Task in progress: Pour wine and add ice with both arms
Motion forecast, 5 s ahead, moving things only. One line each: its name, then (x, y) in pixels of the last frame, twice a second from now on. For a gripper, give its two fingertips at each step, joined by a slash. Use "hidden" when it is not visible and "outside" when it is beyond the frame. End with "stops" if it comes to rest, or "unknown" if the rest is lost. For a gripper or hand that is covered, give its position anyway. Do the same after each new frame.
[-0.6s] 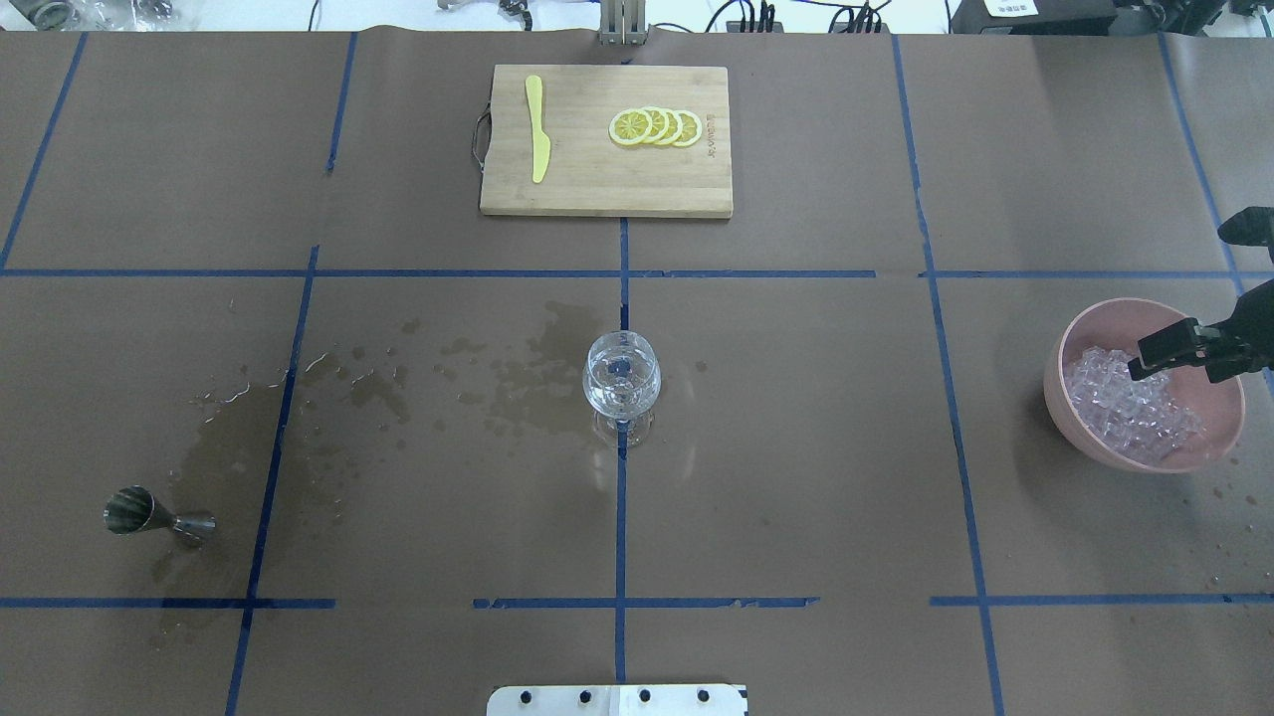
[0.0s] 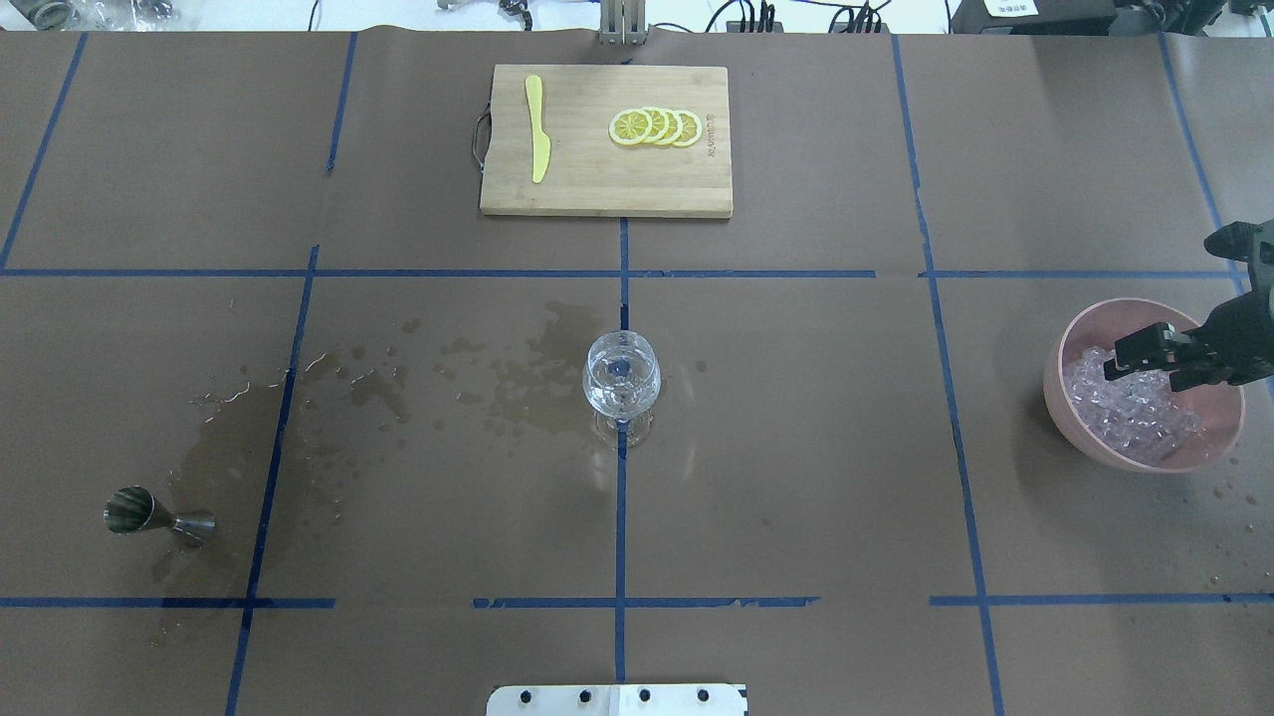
clear ice cube: (1111, 378) (1086, 346) (1061, 313) (968, 261) (728, 276) (629, 324) (615, 352) (617, 365) stops
robot's right gripper: (1098, 378)/(1163, 388) (1103, 387)/(1125, 391) (1082, 365)/(1101, 367) (939, 249)/(960, 255) (702, 270)/(724, 280) (595, 327)/(618, 337) (589, 350)/(612, 359) (584, 350)/(627, 366) (655, 317)/(726, 345) (841, 264)/(925, 280) (1032, 233)/(1117, 231)

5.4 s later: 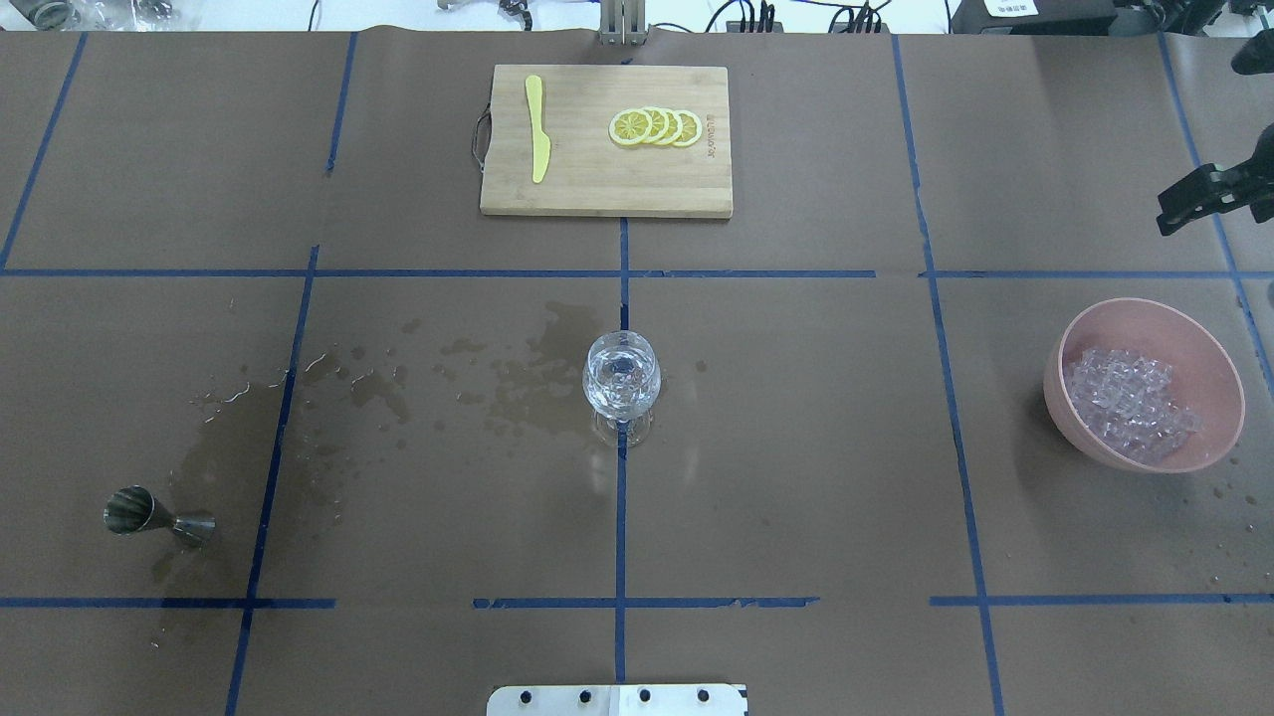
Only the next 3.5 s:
robot's right gripper: (1166, 237)/(1253, 224) (1248, 259)/outside outside outside outside outside outside outside

